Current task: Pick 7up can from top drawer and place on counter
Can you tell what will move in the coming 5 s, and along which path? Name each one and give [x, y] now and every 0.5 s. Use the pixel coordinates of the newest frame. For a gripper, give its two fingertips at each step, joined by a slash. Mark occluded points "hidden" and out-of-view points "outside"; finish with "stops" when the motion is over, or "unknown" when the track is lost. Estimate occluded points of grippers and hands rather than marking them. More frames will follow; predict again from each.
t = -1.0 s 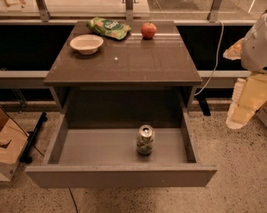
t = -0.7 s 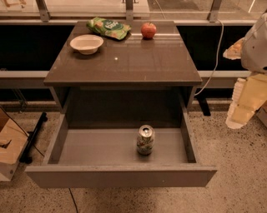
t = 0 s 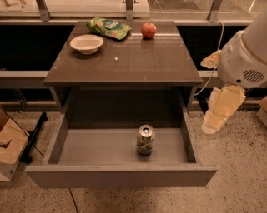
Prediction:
7up can: [146, 140] [146, 140] [146, 140] [146, 140] [146, 140] [146, 140] [146, 140] [146, 140] [146, 140] [155, 124] [165, 107]
robot gripper: [208, 130]/[202, 64] [189, 135]/[186, 74] [171, 141]/[170, 84] [160, 144]/[162, 91] [149, 146]/[154, 97] [144, 149]/[151, 105] [143, 151]/[151, 110] [143, 150]/[151, 118] [142, 144]/[147, 128] [153, 128]/[157, 110] [164, 111]/[167, 92]

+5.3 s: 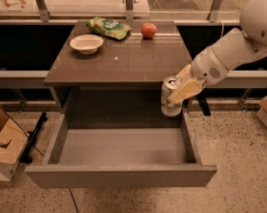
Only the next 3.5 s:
7up can: [171, 97] [173, 87] [176, 77] [173, 67] [162, 55] [154, 53] [150, 52] [147, 51]
robot gripper: [171, 100]/[174, 81] [172, 91]/[175, 72] [174, 82]/[176, 62] [171, 71]/[173, 53] [159, 57]/[163, 43] [151, 54]/[155, 41] [146, 51]/[150, 39] [144, 50]/[148, 38]

